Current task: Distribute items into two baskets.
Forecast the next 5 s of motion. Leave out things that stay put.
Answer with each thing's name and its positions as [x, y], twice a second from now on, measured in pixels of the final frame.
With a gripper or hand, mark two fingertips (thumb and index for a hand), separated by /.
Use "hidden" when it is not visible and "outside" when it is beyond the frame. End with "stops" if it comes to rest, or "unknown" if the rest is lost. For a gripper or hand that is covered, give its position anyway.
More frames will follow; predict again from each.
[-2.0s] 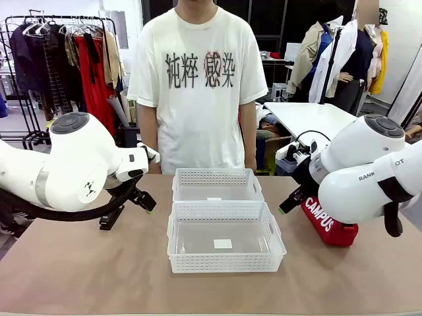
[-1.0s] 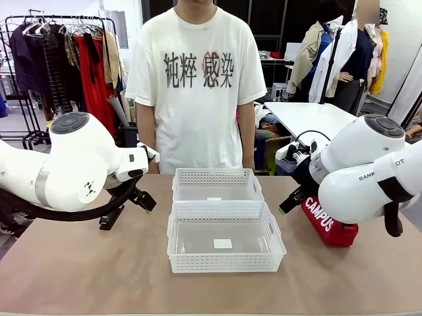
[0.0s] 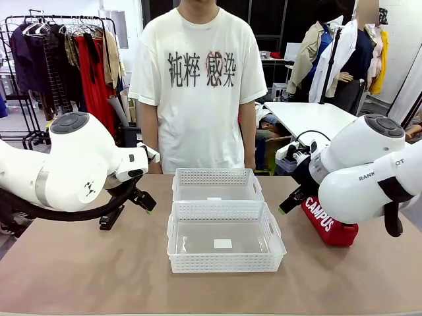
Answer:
robot's left gripper: [150, 211]/[128, 198] [150, 211]/[128, 198] [150, 211]/[128, 199] [145, 209]/[123, 196] [158, 186]/[136, 182] [165, 175]/[143, 177] [177, 168]/[155, 184] [178, 109]/[167, 139] [177, 86]/[173, 119] [178, 80]/[175, 114] [177, 77]/[175, 111]
robot's right gripper: [300, 196]/[282, 210] [300, 196]/[282, 210] [300, 197]/[282, 210] [294, 196]/[275, 205] [289, 189]/[271, 187] [285, 186]/[268, 178] [271, 176]/[258, 156] [267, 136]/[266, 104] [267, 124]/[268, 91] [268, 114]/[269, 81] [268, 115]/[269, 81]

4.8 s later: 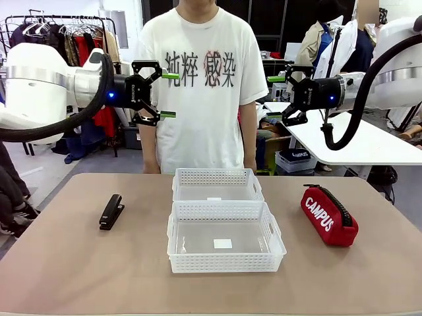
hand on the left: [158, 180]/[152, 188] [162, 180]/[157, 188] [164, 180]/[159, 188] [162, 179]/[157, 186] [159, 177]/[153, 185] [160, 176]/[155, 184] [166, 176]/[161, 184] [169, 175]/[164, 183] stops
hand on the right: [246, 179]/[250, 186] [249, 176]/[253, 184] [283, 164]/[301, 175] [291, 159]/[314, 173] [285, 161]/[308, 176] [285, 162]/[308, 177] [286, 163]/[308, 178] [287, 163]/[309, 178] [286, 162]/[307, 176] stops
robot's right gripper: [268, 115]/[269, 81] [268, 115]/[270, 82] [268, 115]/[269, 82] [268, 115]/[269, 82] [268, 115]/[269, 82] [268, 115]/[269, 82] [268, 115]/[269, 82] [274, 130]/[265, 102] [299, 145]/[279, 135] [326, 152]/[301, 150] [340, 160]/[314, 160]

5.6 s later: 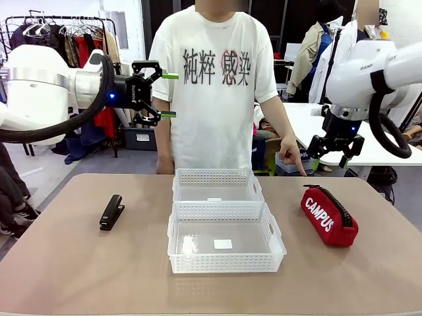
red CAMPUS pencil case: [329, 216] [329, 216] [329, 216] [329, 216] [329, 216] [327, 212] [324, 195] [318, 156] [313, 118] [312, 107] [311, 104]
hand on the right: [286, 161]/[306, 176] [286, 161]/[306, 176] [286, 161]/[306, 176] [286, 162]/[306, 177] [286, 162]/[306, 177] [286, 162]/[305, 177] [280, 163]/[298, 177] [267, 167]/[279, 176] [254, 170]/[260, 176] [251, 161]/[253, 167] [250, 147]/[249, 157]
robot's right gripper: [341, 167]/[315, 167] [355, 185]/[327, 184] [354, 200]/[325, 197] [347, 210]/[319, 208] [340, 212]/[324, 211] [334, 212]/[331, 211] [334, 197]/[330, 197] [325, 154]/[321, 153] [321, 112]/[317, 112] [322, 95]/[318, 95] [322, 98]/[318, 97]

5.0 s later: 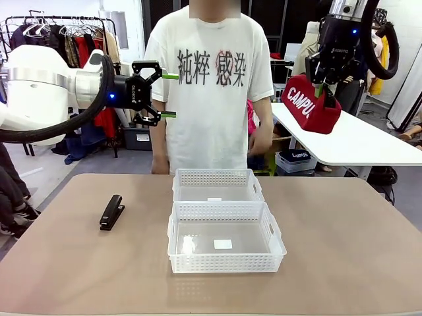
red CAMPUS pencil case: [311, 104] [311, 104] [311, 104] [304, 101] [296, 97] [284, 106] [270, 123] [255, 139] [248, 147] [247, 149] [246, 151]
hand on the left: [167, 175]/[162, 183] [163, 175]/[158, 183] [159, 174]/[154, 182] [165, 174]/[160, 182] [172, 174]/[166, 182] [182, 161]/[177, 162] [195, 137]/[190, 128] [208, 114]/[204, 94] [212, 104]/[210, 79] [211, 104]/[212, 77] [211, 103]/[213, 74]
hand on the right: [250, 147]/[249, 157] [243, 152]/[246, 167] [235, 157]/[243, 176] [236, 156]/[243, 176] [237, 156]/[242, 176] outside outside outside outside outside outside
robot's right gripper: [322, 98]/[318, 97] [322, 98]/[318, 97] [322, 98]/[318, 97] [322, 98]/[318, 97] [313, 94]/[310, 94] [297, 93]/[295, 94] [272, 117]/[271, 119] [267, 137]/[267, 139] [267, 134]/[267, 137] [263, 140]/[264, 142] [263, 141]/[263, 143]

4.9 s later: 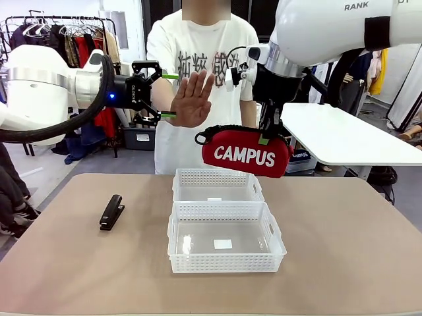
red CAMPUS pencil case: [246, 151] [246, 151] [246, 151] [246, 151] [246, 151] [246, 151] [237, 163] [229, 189] [229, 217] [235, 232] [236, 237]
hand on the left: [210, 103]/[213, 74] [213, 101]/[212, 70] [213, 108]/[209, 82] [201, 149]/[197, 160] [195, 166]/[191, 192] [196, 167]/[193, 193] [196, 170]/[193, 197] [197, 172]/[193, 198] [198, 172]/[194, 199] [198, 172]/[194, 200] [201, 173]/[197, 200]
robot's right gripper: [263, 141]/[263, 143] [263, 141]/[263, 143] [263, 141]/[263, 143] [263, 141]/[263, 143] [263, 141]/[263, 143] [263, 141]/[263, 143] [255, 149]/[255, 151] [244, 176]/[244, 179] [241, 203]/[242, 206] [249, 217]/[251, 220] [249, 223]/[250, 226]

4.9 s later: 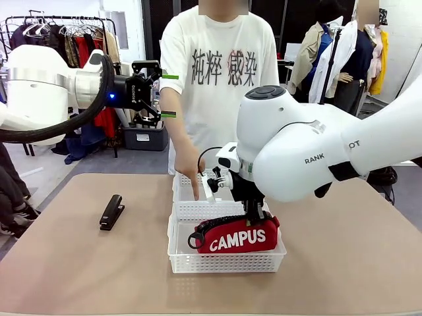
hand on the left: [200, 172]/[196, 199] [202, 173]/[199, 201] [203, 174]/[200, 202] [203, 175]/[199, 203] [202, 175]/[198, 203] [200, 175]/[197, 203] [199, 166]/[199, 188] [191, 140]/[199, 138] [160, 172]/[155, 175] [161, 171]/[156, 175] [162, 171]/[158, 174]
robot's right gripper: [249, 221]/[251, 225] [246, 228]/[247, 231] [243, 223]/[246, 234] [243, 212]/[246, 235] [241, 210]/[243, 235] [242, 209]/[243, 234] [241, 209]/[243, 234] [259, 194]/[251, 208] [294, 185]/[277, 183] [296, 184]/[277, 178] [300, 172]/[283, 151]

